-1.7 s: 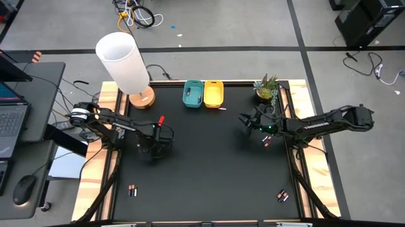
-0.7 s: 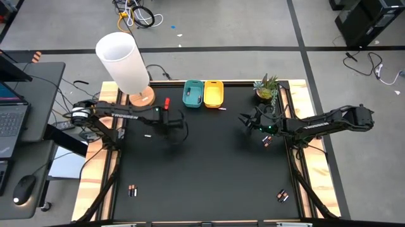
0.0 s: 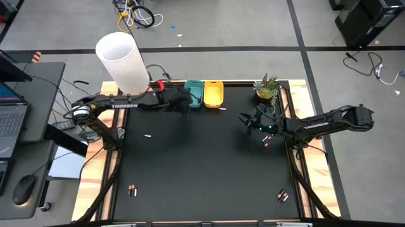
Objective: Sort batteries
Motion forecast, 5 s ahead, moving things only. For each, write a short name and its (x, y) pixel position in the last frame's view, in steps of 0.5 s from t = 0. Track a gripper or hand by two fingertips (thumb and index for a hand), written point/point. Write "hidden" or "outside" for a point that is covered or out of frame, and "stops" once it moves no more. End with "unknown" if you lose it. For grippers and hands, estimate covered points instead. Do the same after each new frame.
left gripper: (181, 103)/(182, 108) (188, 96)/(189, 100) (194, 89)/(196, 93) (193, 88)/(196, 93) (192, 87)/(196, 94) (190, 90)/(193, 97) (179, 102)/(180, 109) (166, 125)/(165, 133) (154, 146)/(151, 153) (147, 160)/(142, 166) (139, 174)/(133, 178)
right gripper: (240, 113)/(239, 117) (240, 113)/(238, 117) (240, 113)/(238, 117) (240, 113)/(238, 117) (240, 112)/(238, 117) (240, 112)/(238, 117) (240, 112)/(238, 117) (240, 112)/(238, 116) (240, 112)/(238, 116) (240, 108)/(238, 112) (241, 104)/(238, 108)

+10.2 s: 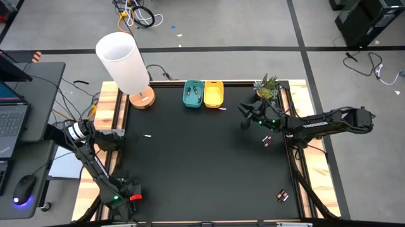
small silver and black battery: hidden hidden hidden hidden hidden (132, 153) (126, 145) hidden hidden (126, 145) (126, 145)
left gripper: (128, 179)/(120, 182) (128, 182)/(120, 184) (127, 183)/(120, 185) (126, 183)/(121, 185) (129, 177)/(124, 179) (131, 170)/(127, 172) (137, 160)/(134, 163) (145, 150)/(142, 154) (148, 130)/(147, 135) (149, 119)/(149, 124) (146, 123)/(146, 131)
right gripper: (240, 103)/(237, 107) (240, 103)/(237, 107) (240, 103)/(238, 107) (240, 104)/(238, 107) (240, 105)/(238, 108) (239, 106)/(237, 109) (238, 110)/(236, 114) stops

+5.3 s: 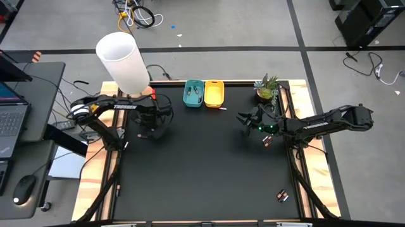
copper and black battery: (143, 136) (143, 137) (141, 138) (142, 138) hidden hidden hidden hidden hidden (218, 96) (218, 96)
small silver and black battery: hidden hidden (162, 101) (164, 97) (166, 92) hidden hidden hidden hidden hidden hidden
left gripper: (145, 125)/(144, 134) (143, 131)/(142, 140) (141, 135)/(141, 141) (143, 136)/(143, 141) (155, 130)/(155, 134) (173, 111)/(174, 116) (185, 99)/(186, 103) (191, 93)/(192, 97) (195, 88)/(198, 93) (199, 85)/(202, 92) (205, 84)/(209, 90)

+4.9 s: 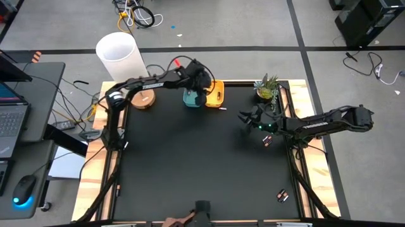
yellow tray: (214, 94) (214, 94) (214, 94) (214, 94) (214, 94) (211, 94) (208, 93) (206, 93) (207, 94) (207, 94) (206, 97)
copper and black battery: hidden hidden (199, 99) (199, 99) hidden hidden hidden hidden (182, 101) stops
left gripper: (204, 83)/(208, 90) (211, 85)/(214, 91) (215, 82)/(219, 88) (214, 80)/(218, 86) (213, 84)/(218, 89) (211, 87)/(215, 91) (207, 88)/(212, 93) (205, 89)/(211, 94) (205, 90)/(211, 94) (204, 96)/(210, 99) (204, 98)/(210, 102)
right gripper: (239, 112)/(237, 115) (239, 110)/(237, 114) (236, 95)/(234, 100) stops
human hand: (183, 224)/(194, 213) (188, 219)/(201, 207) (190, 218)/(204, 204) (191, 215)/(205, 202) (206, 200)/(206, 192) (205, 198)/(202, 192) (200, 199)/(196, 193) (198, 201)/(193, 197) (199, 206)/(193, 203) (195, 213)/(190, 208) (197, 214)/(190, 210)

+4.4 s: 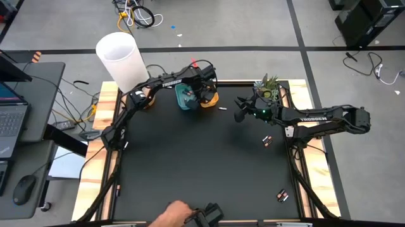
left gripper: (204, 95)/(210, 99) (204, 98)/(210, 101) (203, 101)/(210, 104) (204, 102)/(210, 105) (206, 101)/(212, 104) (208, 100)/(214, 103) (208, 101)/(214, 103) (209, 101)/(214, 103) (209, 101)/(214, 103) (210, 98)/(214, 100) (209, 89)/(214, 91)
human hand: (195, 212)/(190, 208) (197, 214)/(190, 209) (199, 215)/(191, 211) (200, 216)/(191, 211) (199, 216)/(191, 212) (198, 216)/(191, 212) (197, 216)/(190, 213) (197, 216)/(190, 213) (196, 217)/(188, 216) (195, 218)/(187, 219) (194, 217)/(185, 221)

